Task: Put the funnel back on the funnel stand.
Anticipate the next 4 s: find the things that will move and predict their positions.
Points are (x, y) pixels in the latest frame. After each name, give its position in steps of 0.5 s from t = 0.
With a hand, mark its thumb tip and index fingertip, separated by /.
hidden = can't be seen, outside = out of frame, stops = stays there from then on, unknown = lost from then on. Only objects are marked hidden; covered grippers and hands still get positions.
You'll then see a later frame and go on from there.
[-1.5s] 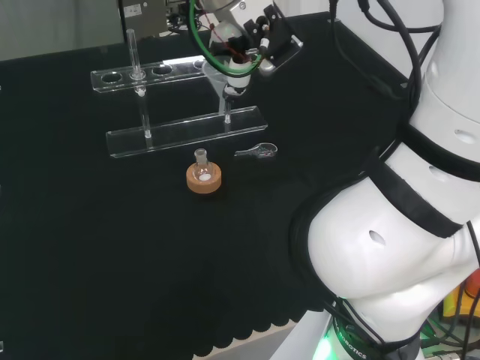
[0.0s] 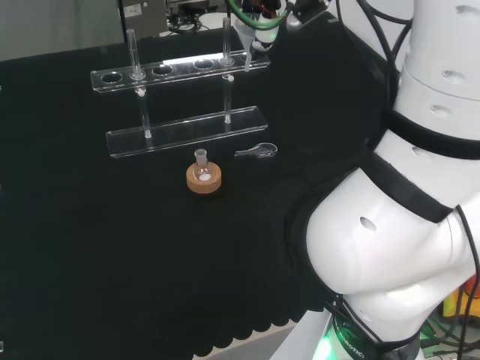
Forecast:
translucent plastic funnel: (247, 42) (254, 30) (256, 25) (255, 29) (252, 37) (251, 40) (249, 46) (246, 54) (245, 52)
robot hand: (256, 49)/(251, 35) (264, 34)/(258, 21) (267, 28)/(261, 16) (264, 32)/(259, 19) (261, 39)/(256, 26) (260, 42)/(254, 29) (258, 47)/(253, 34) (256, 52)/(251, 34) (255, 52)/(251, 32)

